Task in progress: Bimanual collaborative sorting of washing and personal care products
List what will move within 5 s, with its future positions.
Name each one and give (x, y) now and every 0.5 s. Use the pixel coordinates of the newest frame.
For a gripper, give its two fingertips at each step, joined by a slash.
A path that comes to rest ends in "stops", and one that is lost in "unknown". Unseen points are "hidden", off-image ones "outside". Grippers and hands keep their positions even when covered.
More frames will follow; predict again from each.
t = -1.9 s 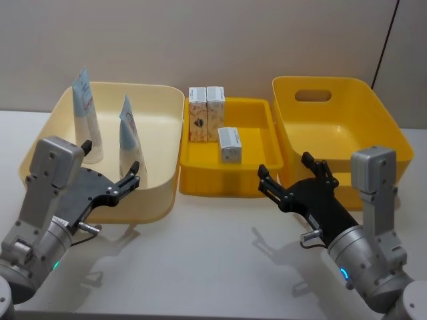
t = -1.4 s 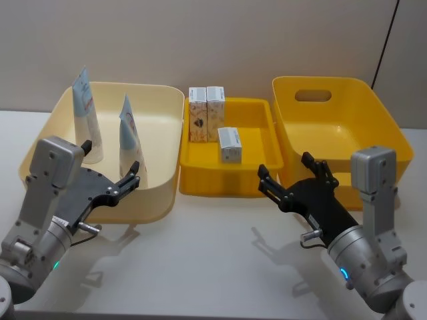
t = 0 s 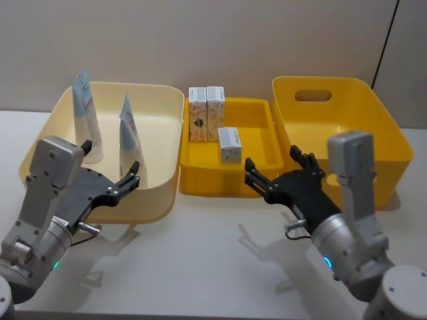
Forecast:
robot's right gripper: (250, 163)/(294, 149) (239, 149)/(284, 139) (234, 129)/(279, 122) (222, 122)/(267, 114) (222, 128)/(264, 116) (214, 138)/(255, 126) (209, 145)/(249, 133) (205, 147)/(245, 136) (209, 146)/(237, 138) (215, 144)/(231, 140) (215, 144)/(231, 140)

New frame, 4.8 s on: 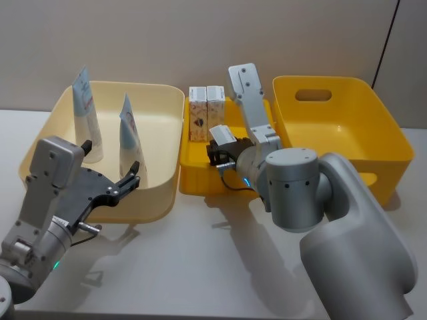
small white carton: (223, 143) (223, 141) (229, 103) (265, 44) (314, 37) (360, 45) (370, 83) (341, 157) (323, 155) stops
robot's left gripper: (90, 142)/(135, 163) (90, 142)/(135, 163) (90, 142)/(135, 163) (90, 142)/(135, 163) (90, 142)/(135, 163) (90, 142)/(135, 163) (90, 142)/(135, 163) (90, 142)/(135, 163) (90, 138)/(135, 160) (102, 116)/(146, 139) (111, 123)/(152, 146)
robot's right gripper: (215, 144)/(231, 140) (214, 143)/(231, 138) (219, 107)/(236, 103) (249, 45)/(268, 41) (305, 20)/(325, 16) (352, 47)/(372, 44) (368, 60)/(390, 58) (363, 66)/(406, 61) (362, 67)/(409, 62) stops

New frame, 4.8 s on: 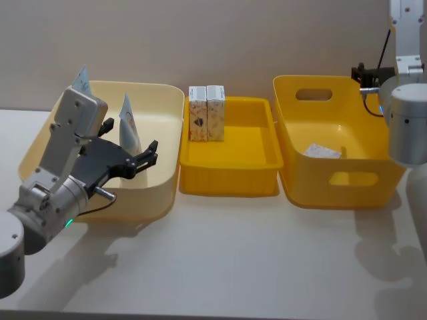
blue and white tube: (131, 147) (131, 146) (130, 146) (128, 144) (125, 143) (123, 142) (122, 142) stops
robot's left gripper: (112, 119)/(153, 142) (106, 123)/(145, 145) (105, 119)/(142, 141) (107, 117)/(144, 138) (115, 120)/(137, 133) (120, 123)/(133, 130) stops

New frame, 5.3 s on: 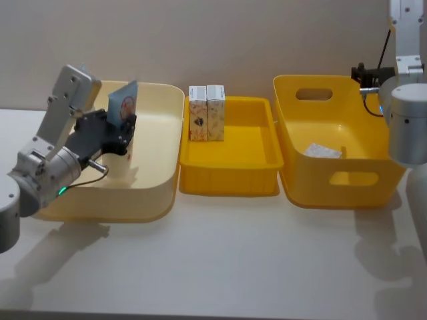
blue and white tube: (121, 131) (122, 93) (124, 59) (124, 59) (124, 58) (134, 57) (147, 55) (159, 54) (167, 55) (167, 58) (169, 60)
robot's left gripper: (120, 110)/(131, 117) (124, 65)/(136, 72) (124, 38)/(136, 46) (126, 35)/(137, 42) (125, 37)/(134, 44) (129, 37)/(139, 44) (146, 35)/(154, 42) (162, 34)/(171, 41) (170, 35)/(178, 43) (169, 39)/(178, 46) (172, 40)/(180, 47)
robot's right gripper: (363, 68)/(410, 63) (363, 68)/(410, 63) (355, 63)/(401, 56) (324, 52)/(369, 41) (294, 48)/(337, 33) (274, 57)/(315, 40) (247, 77)/(284, 58) (205, 102)/(238, 81) (177, 109)/(210, 87) (180, 99)/(216, 77) (174, 97)/(211, 76)

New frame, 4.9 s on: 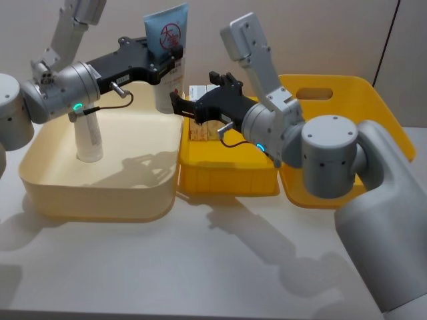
blue and white tube: (168, 59) (174, 62) (178, 62) (179, 61) (177, 62) (176, 63) (176, 63) (176, 64) (175, 64) (175, 64) (180, 63)
robot's left gripper: (171, 40)/(179, 47) (178, 42)/(186, 50) (182, 43)/(190, 51) (183, 43)/(191, 51) (182, 44)/(189, 52) (180, 45)/(188, 53) stops
robot's right gripper: (175, 97)/(212, 76) (171, 95)/(208, 74) (165, 100)/(202, 78) (160, 102)/(197, 80) (156, 99)/(193, 78) (152, 98)/(190, 78) (152, 97)/(186, 80) (155, 95)/(180, 82) stops

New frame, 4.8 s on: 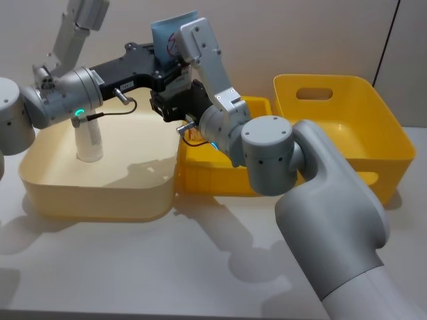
blue and white tube: (175, 64) (188, 61) (210, 56) (273, 45) (323, 42) (343, 68) (348, 79) (344, 91) (329, 105) (309, 115) (298, 119)
robot's left gripper: (179, 46)/(187, 54) (175, 40)/(194, 59) (170, 36)/(198, 64) stops
robot's right gripper: (156, 94)/(180, 83) (156, 95)/(180, 83) (188, 83)/(212, 73) (255, 68)/(280, 59) (308, 58)/(335, 50) (325, 59)/(367, 47) (331, 59)/(375, 47) (327, 69)/(369, 55) (308, 94)/(345, 76) (291, 121)/(322, 100) (285, 132)/(309, 110)

